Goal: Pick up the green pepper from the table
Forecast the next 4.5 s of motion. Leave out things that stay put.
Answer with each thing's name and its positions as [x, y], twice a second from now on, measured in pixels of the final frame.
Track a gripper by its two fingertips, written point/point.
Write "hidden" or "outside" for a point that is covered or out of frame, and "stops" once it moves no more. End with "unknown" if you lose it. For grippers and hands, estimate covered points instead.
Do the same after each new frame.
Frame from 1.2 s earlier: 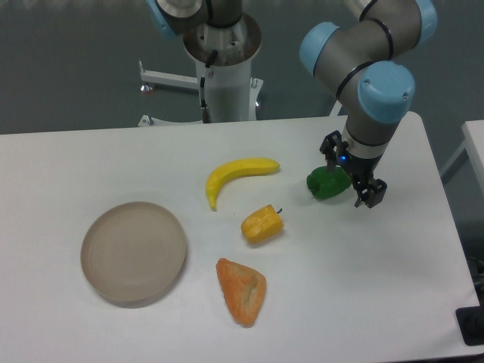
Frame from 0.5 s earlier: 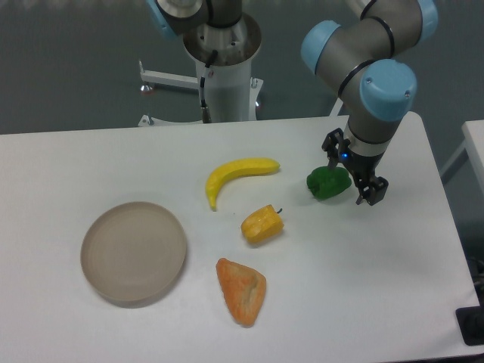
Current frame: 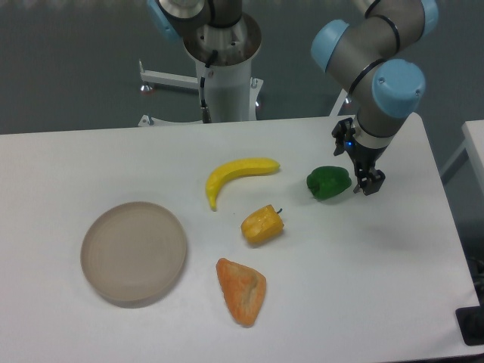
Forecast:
green pepper: [329, 182] [329, 182] [328, 182] [327, 180] [337, 179] [342, 202] [336, 219] [335, 218] [338, 210] [339, 206]
gripper: [359, 189]/[340, 154] [344, 189]/[328, 156] [331, 193]/[316, 161] [324, 186]/[320, 177] [341, 179]/[338, 175] [342, 213]/[340, 210] [340, 222]/[338, 219] [333, 223]/[331, 221] [341, 209]/[338, 206] [341, 209]/[339, 206]

